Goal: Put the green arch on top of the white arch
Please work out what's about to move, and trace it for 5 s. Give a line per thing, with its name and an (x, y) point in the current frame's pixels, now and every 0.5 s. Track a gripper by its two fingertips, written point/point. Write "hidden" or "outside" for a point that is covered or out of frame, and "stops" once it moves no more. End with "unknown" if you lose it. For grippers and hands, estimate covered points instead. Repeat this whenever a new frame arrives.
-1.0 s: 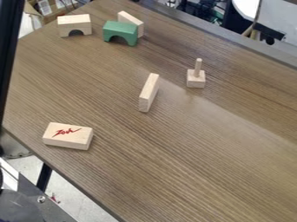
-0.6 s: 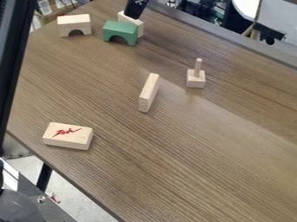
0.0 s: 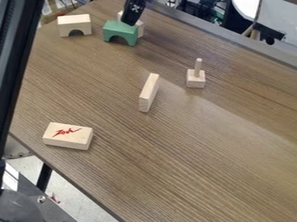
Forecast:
green arch block: (120, 32) (120, 32) (120, 32) (120, 33) (119, 33) (115, 16) (111, 0) hidden (77, 1) (74, 5) (70, 8)
black robot gripper: (127, 24)/(129, 7) (121, 25)/(124, 9) (119, 27)/(121, 10) (117, 34)/(119, 20) (116, 39)/(119, 29) outside outside outside outside outside (67, 16)/(70, 7)

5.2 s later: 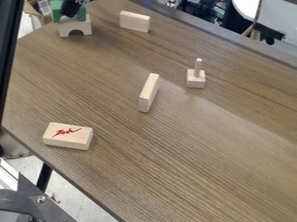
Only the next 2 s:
green arch block: (69, 9) (70, 5) (71, 0) (73, 3) (73, 7)
black robot gripper: (67, 16)/(70, 7) outside outside outside (72, 12)/(75, 3)

